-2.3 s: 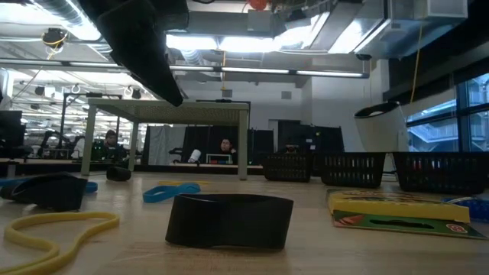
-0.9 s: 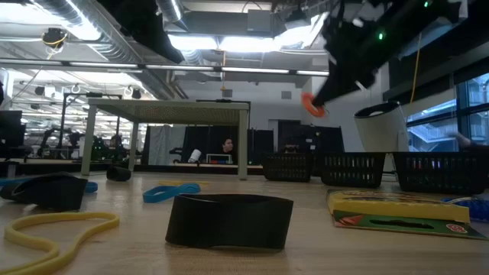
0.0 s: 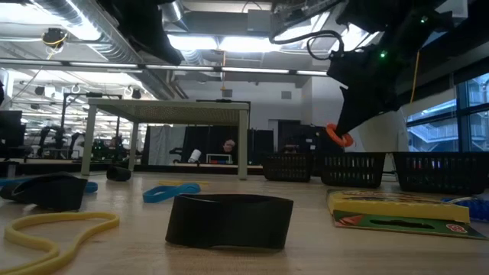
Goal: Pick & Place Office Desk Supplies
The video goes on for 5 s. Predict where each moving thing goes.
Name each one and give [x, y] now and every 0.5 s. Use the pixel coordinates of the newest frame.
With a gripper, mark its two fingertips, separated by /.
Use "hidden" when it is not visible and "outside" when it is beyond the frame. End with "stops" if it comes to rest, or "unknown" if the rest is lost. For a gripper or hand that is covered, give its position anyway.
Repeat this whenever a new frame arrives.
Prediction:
blue coil wristband: [469, 209] [469, 209] [469, 209] [469, 209] [469, 209] [403, 146] [323, 51] hidden [314, 73] [321, 91] [330, 114]
robot's right gripper: [338, 133]/[340, 134] [336, 133]/[343, 135] [379, 100]/[381, 115] [476, 153]/[447, 162] [485, 220]/[454, 215] [474, 206]/[468, 205] [314, 28]/[314, 28] outside [302, 48]/[302, 48] [343, 128]/[344, 128] [350, 145]/[352, 144]

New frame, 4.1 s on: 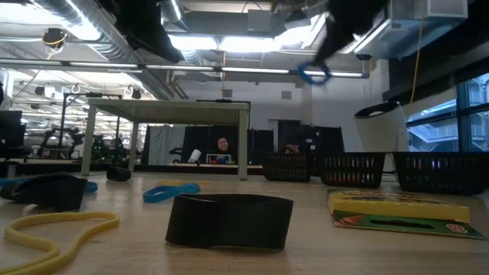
blue coil wristband: [314, 73] [323, 96] [332, 119] [341, 141] [342, 112] [351, 126] [357, 131] [361, 134] [354, 133] [343, 131] [337, 127]
robot's left gripper: [178, 63]/[178, 62] [176, 73]/[176, 72] [176, 74]/[176, 74] [177, 73]/[177, 73] [187, 65]/[187, 64] [187, 65]/[187, 64] [187, 64]/[187, 64] [187, 65]/[187, 64] [233, 48]/[233, 47] [300, 60]/[300, 59] [336, 99]/[336, 99]
robot's right gripper: [315, 69]/[315, 69] [347, 137]/[347, 136] [349, 146]/[352, 144] [337, 131]/[345, 129] [343, 104]/[350, 101] [352, 118]/[359, 115] [353, 125]/[358, 123] [361, 127]/[347, 123] [353, 125]/[340, 121] [346, 123]/[334, 119] [337, 119]/[327, 115]

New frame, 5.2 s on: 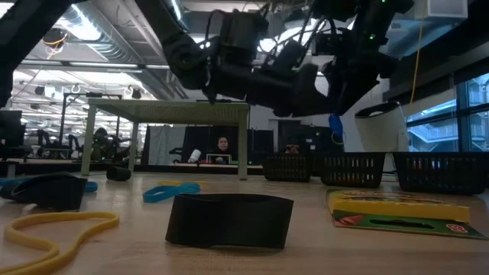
robot's left gripper: [340, 111]/[340, 111] [333, 117]/[333, 116] [324, 95]/[324, 94] [255, 72]/[255, 72] [230, 71]/[230, 71] [230, 70]/[230, 70] [230, 70]/[230, 70] [231, 69]/[231, 69] [231, 65]/[231, 65] [235, 55]/[235, 55] [235, 55]/[235, 55]
robot's right gripper: [337, 114]/[327, 112] [339, 91]/[332, 93] [373, 58]/[345, 76] outside/[406, 39] outside outside outside outside outside outside outside

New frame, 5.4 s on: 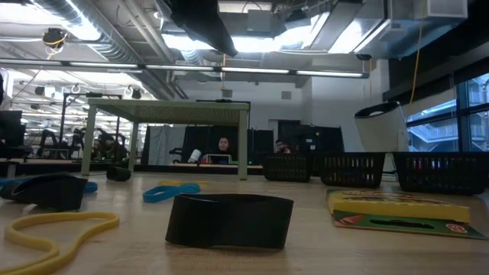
yellow crayon box: hidden hidden [477, 200] [439, 138] [389, 103] [335, 83] [307, 70] [301, 66] [300, 67] [299, 67] [296, 70]
robot's left gripper: [235, 55]/[235, 55] [235, 55]/[235, 55] [235, 55]/[235, 55] [243, 36]/[239, 28] [290, 21]/outside [307, 35]/[313, 17] [304, 48]/[313, 32] [298, 58]/[306, 45] [300, 55]/[304, 49] [301, 53]/[303, 51] [300, 56]/[302, 53]
robot's right gripper: outside outside outside outside [404, 81]/[404, 81] [357, 73]/[357, 73] [341, 64]/[341, 64] [337, 59]/[337, 59] stops

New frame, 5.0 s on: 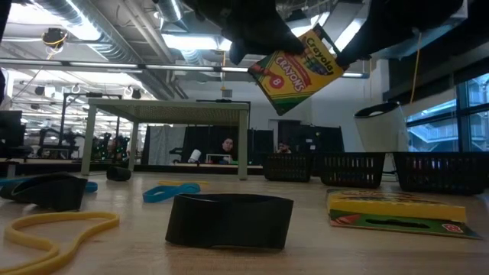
yellow crayon box: [296, 70] [293, 79] [289, 94] [286, 116] [285, 122] [283, 124] [283, 140] hidden hidden hidden hidden
robot's left gripper: [300, 56]/[302, 53] [300, 58]/[301, 56] [288, 81]/[290, 80] [285, 112]/[287, 111] [284, 113]/[286, 113] [283, 114]/[285, 113] [281, 115]/[286, 115] [281, 93]/[288, 92] [246, 66]/[249, 63] [222, 84]/[218, 81] [228, 140]/[223, 141]
robot's right gripper: [338, 62]/[339, 62] outside/[335, 6] outside outside outside outside outside outside [373, 4]/[370, 24] [458, 138]/[452, 142] [481, 181]/[474, 194]

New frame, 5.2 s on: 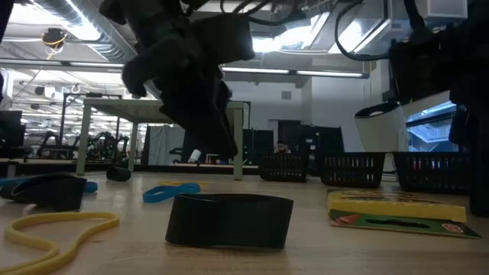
yellow crayon box: [397, 212] [361, 206] [332, 199] [332, 199] [332, 199] [332, 199] [332, 199] [328, 199] [333, 199] [342, 199] [342, 196]
robot's left gripper: [234, 156]/[230, 158] [259, 147]/[256, 148] [255, 196]/[258, 199] [265, 196]/[267, 199] [255, 201]/[255, 202] [253, 202]/[255, 202] [252, 205]/[256, 199] [253, 205]/[256, 199] [268, 209]/[267, 217] [280, 208]/[281, 216] [278, 209]/[279, 218]
robot's right gripper: [485, 216]/[477, 221] [385, 198]/[390, 198] [371, 182]/[378, 185] [393, 180]/[400, 184] [397, 190]/[405, 195] [394, 189]/[403, 202] [343, 174]/[358, 191] [328, 165]/[343, 182] [363, 188]/[374, 198] [345, 173]/[361, 192] [328, 165]/[348, 184]

